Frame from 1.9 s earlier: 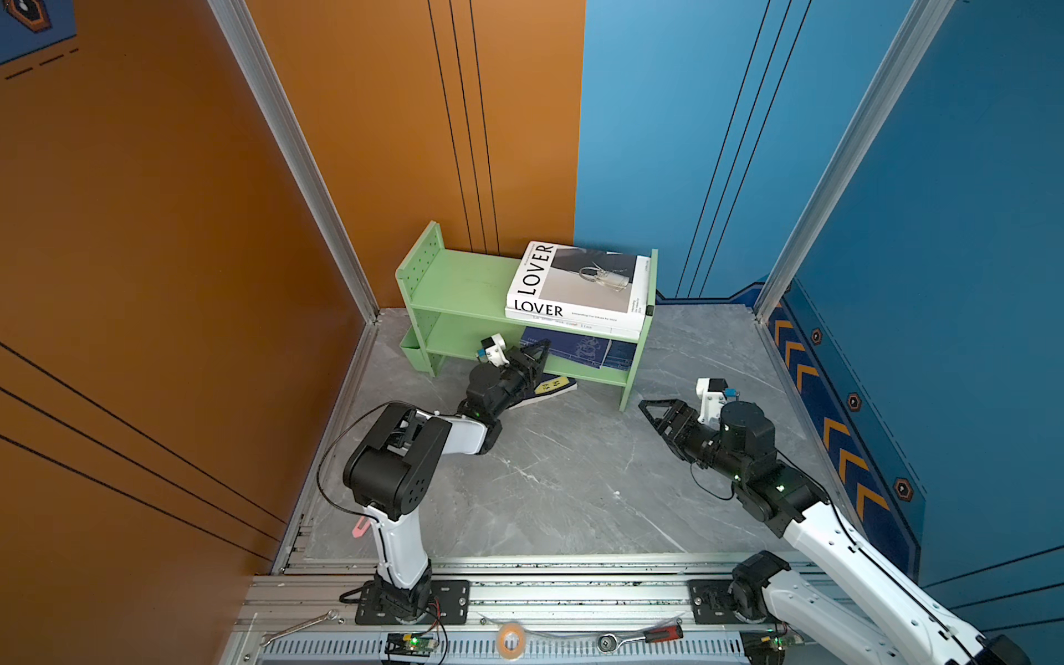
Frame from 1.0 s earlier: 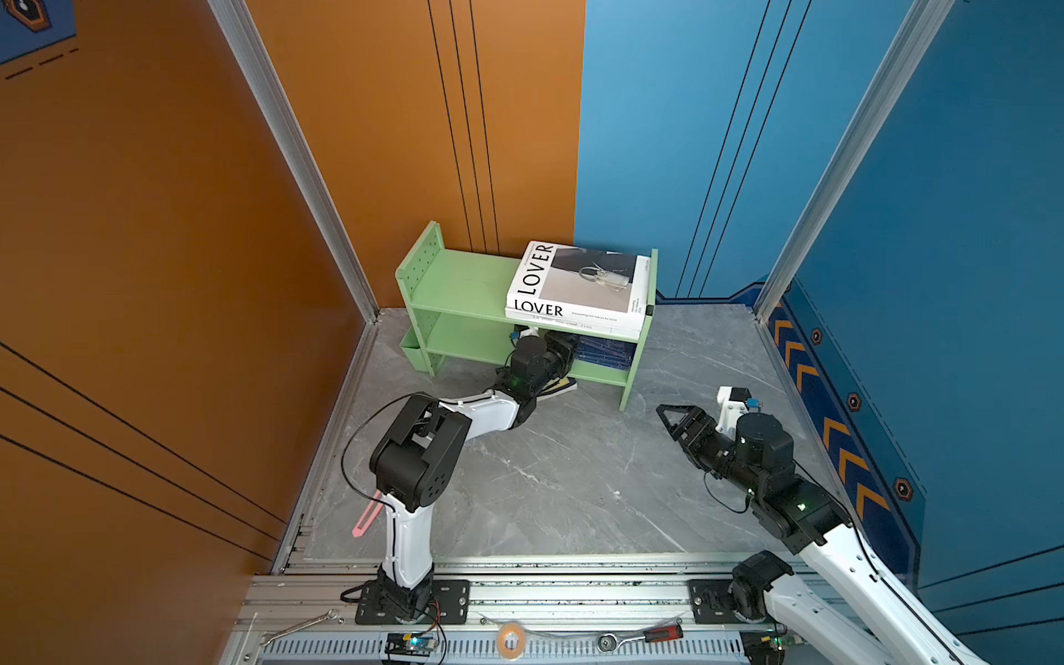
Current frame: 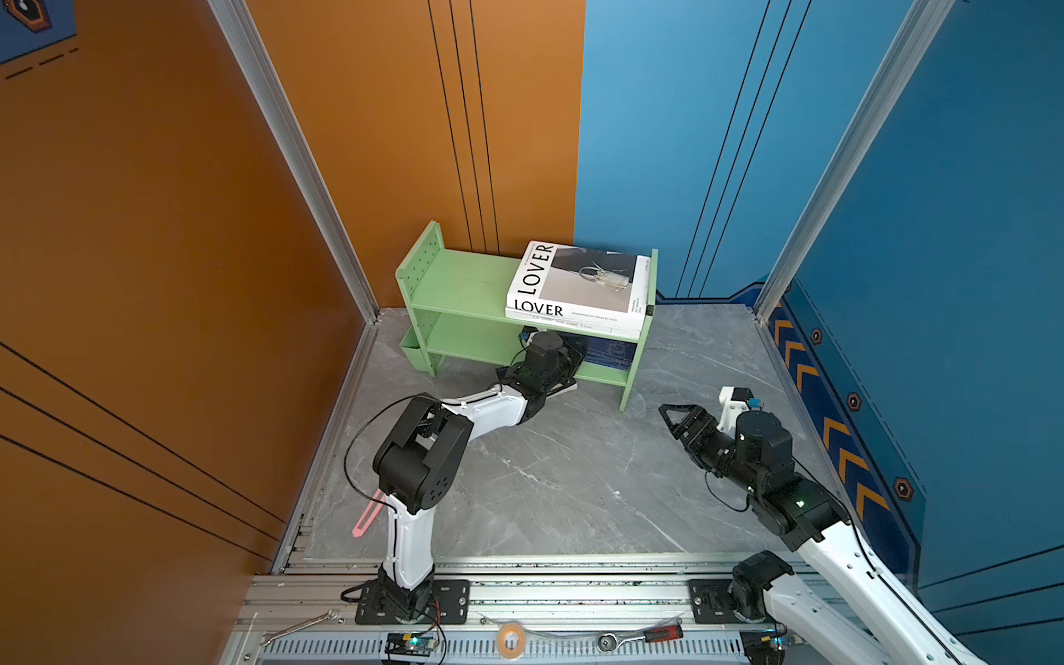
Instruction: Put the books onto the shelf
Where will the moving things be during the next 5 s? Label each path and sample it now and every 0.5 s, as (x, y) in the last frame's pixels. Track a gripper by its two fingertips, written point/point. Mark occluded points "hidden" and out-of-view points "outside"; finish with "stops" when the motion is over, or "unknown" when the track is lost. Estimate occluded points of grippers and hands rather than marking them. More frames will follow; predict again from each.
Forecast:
robot's left gripper: (583, 348)/(588, 340) (583, 352)/(593, 338) (571, 359)/(586, 341) (534, 374)/(556, 358) (482, 415)/(506, 404) (495, 422)/(514, 414) (506, 408)/(521, 399) stops

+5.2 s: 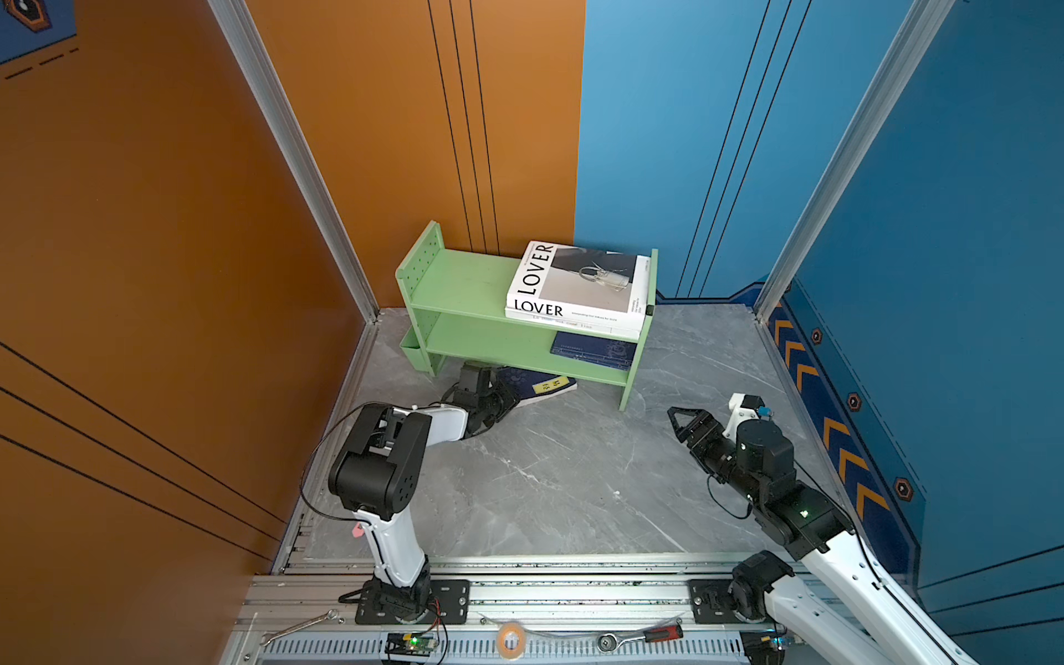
blue book with yellow label: (535, 381) (537, 378) (547, 391) (564, 414) (577, 427) (589, 436) (592, 439) (597, 442) (622, 457) stops
robot's left gripper: (511, 402)/(521, 392) (516, 394)/(520, 390) (517, 397)/(518, 397) (535, 430)/(536, 429) (563, 467)/(577, 458) (533, 423)/(562, 423) (545, 417)/(572, 421) (553, 422)/(577, 425) (584, 483)/(609, 491) (577, 467)/(602, 467) (588, 464)/(610, 460)
robot's right gripper: (670, 410)/(686, 431) (670, 411)/(686, 432) (668, 414)/(685, 438) (642, 440)/(662, 463) (626, 455)/(647, 478) (625, 457)/(647, 482) (617, 457)/(640, 482) (622, 451)/(643, 476) (636, 435)/(657, 461) (641, 443)/(665, 466) (629, 463)/(648, 473)

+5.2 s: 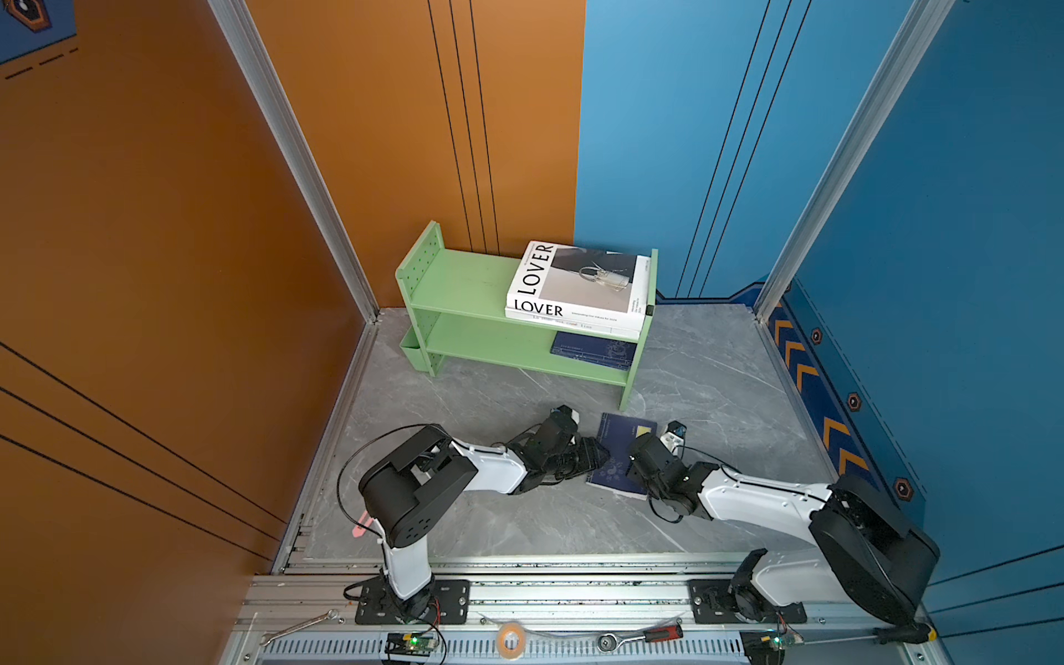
blue book with yellow label: (622, 454) (615, 453) (607, 451) (599, 450) (588, 435) (565, 414) (545, 403) (532, 395) (520, 387) (514, 384) (513, 394)
robot's left gripper: (592, 463)/(611, 456) (589, 467)/(600, 454) (593, 464)/(599, 450) (588, 469)/(589, 466) (579, 447)/(580, 444) (554, 430)/(556, 428) (532, 423)/(533, 421) (519, 411)/(521, 409) (517, 406)/(518, 404) (514, 408)/(515, 405) (504, 419)/(511, 401)
robot's right gripper: (632, 461)/(649, 471) (628, 457)/(645, 466) (613, 457)/(629, 465) (607, 457)/(626, 466) (612, 437)/(636, 453) (624, 418)/(642, 439) (585, 432)/(600, 449) (566, 422)/(577, 439) (546, 413)/(554, 429) (536, 407)/(537, 414) (534, 408)/(534, 410)

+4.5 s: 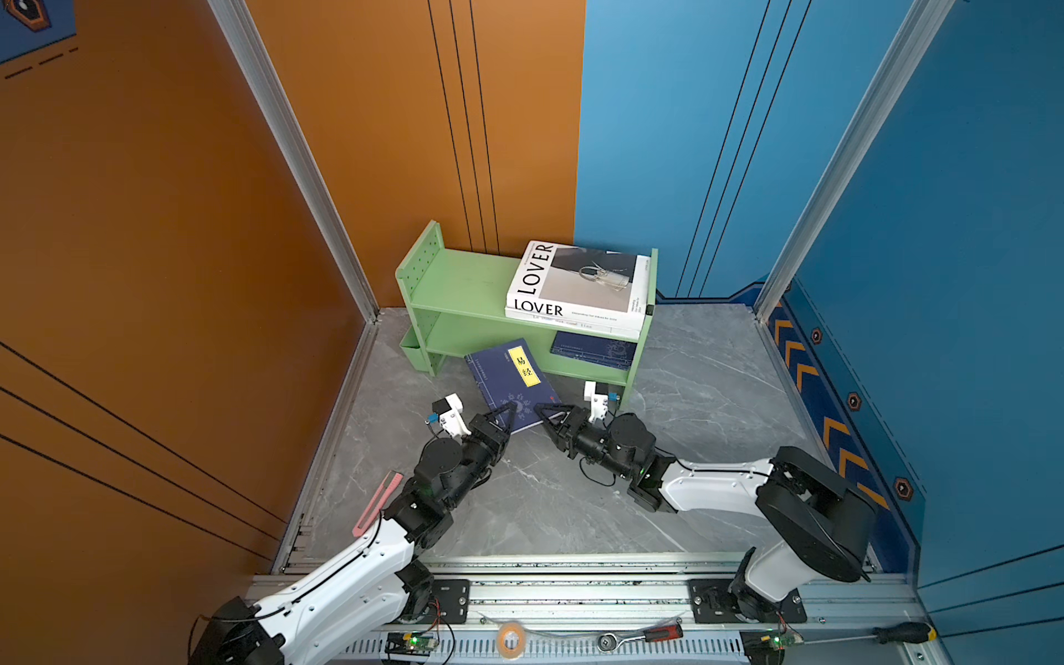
blue book with yellow label: (514, 384) (513, 394) (528, 390) (543, 389) (537, 394) (534, 388) (532, 378) (526, 363) (531, 347) (545, 340) (557, 342)
robot's left gripper: (514, 408)/(515, 405) (504, 419)/(511, 401) (482, 424)/(493, 399) (494, 408)/(501, 392) (502, 406)/(507, 394) (515, 397)/(516, 396) (513, 389)/(514, 387) (511, 374)/(511, 371) (516, 355)/(516, 352) (532, 348)/(532, 345) (539, 346)/(539, 343)
robot's right gripper: (536, 407)/(537, 414) (534, 408)/(534, 410) (561, 391)/(561, 393) (569, 400)/(570, 402) (563, 402)/(564, 404) (562, 398)/(563, 401) (562, 388)/(570, 400) (604, 387)/(617, 401) (638, 394)/(652, 409) (645, 398)/(667, 416) (647, 393)/(674, 411)

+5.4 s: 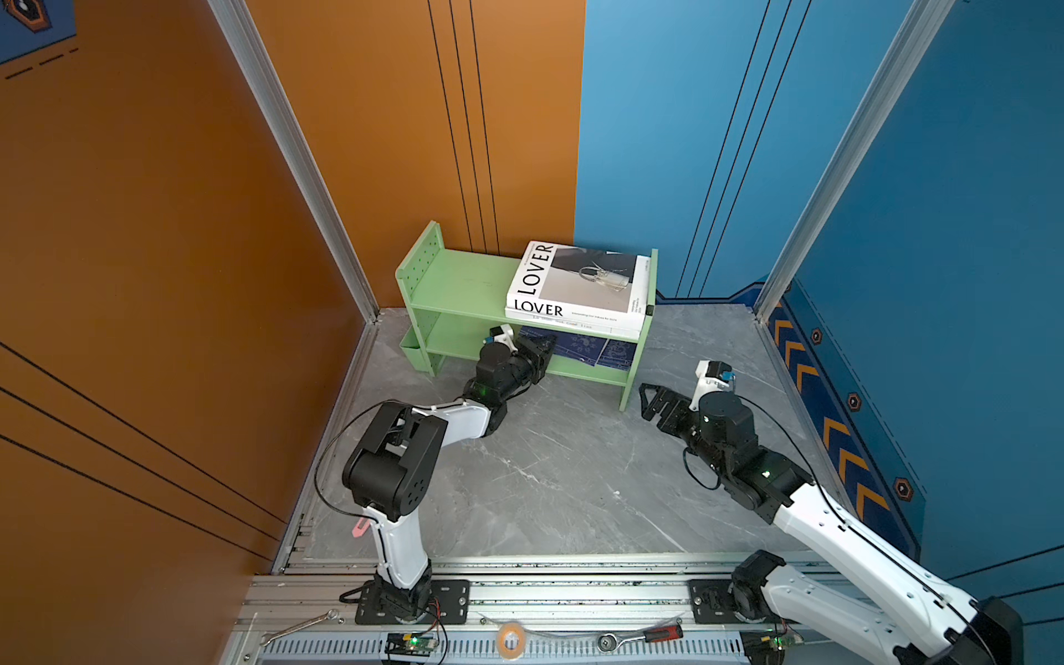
blue book with yellow label: (570, 336) (590, 336) stops
robot's left gripper: (556, 339)/(557, 336) (578, 333)/(579, 330) (588, 337)/(589, 334) (593, 339)/(594, 336) (600, 349)/(604, 344) (600, 348)/(602, 344) (598, 357)/(602, 352) (532, 351)/(544, 341) (524, 363)/(538, 357) (533, 364)/(548, 362) (482, 368)/(519, 370)
robot's right gripper: (642, 387)/(677, 402) (624, 370)/(665, 380) (632, 358)/(675, 372) (679, 365)/(722, 386) (701, 377)/(744, 401) (708, 385)/(750, 410) (718, 393)/(759, 419) stops

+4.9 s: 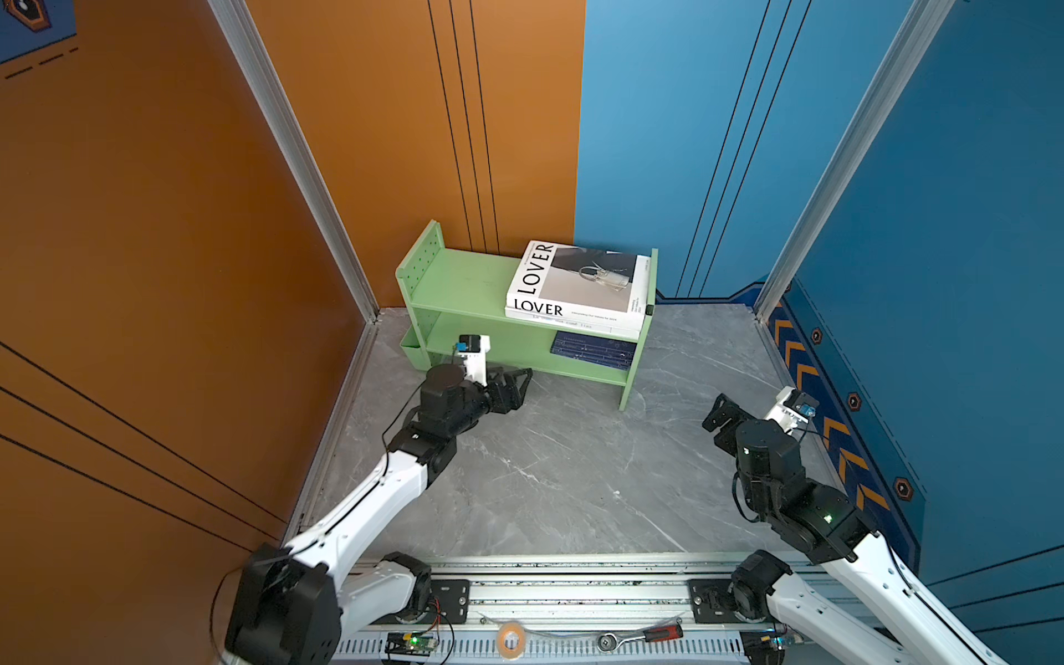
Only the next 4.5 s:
robot's left gripper: (504, 371)/(531, 373) (401, 398)/(447, 386) (384, 423)/(426, 409) (398, 413)/(438, 403) (406, 405)/(446, 399) stops
robot's right gripper: (720, 397)/(763, 424) (726, 398)/(772, 425) (739, 411)/(787, 438) (733, 408)/(781, 427) (711, 401)/(756, 412) (706, 395)/(749, 405) stops

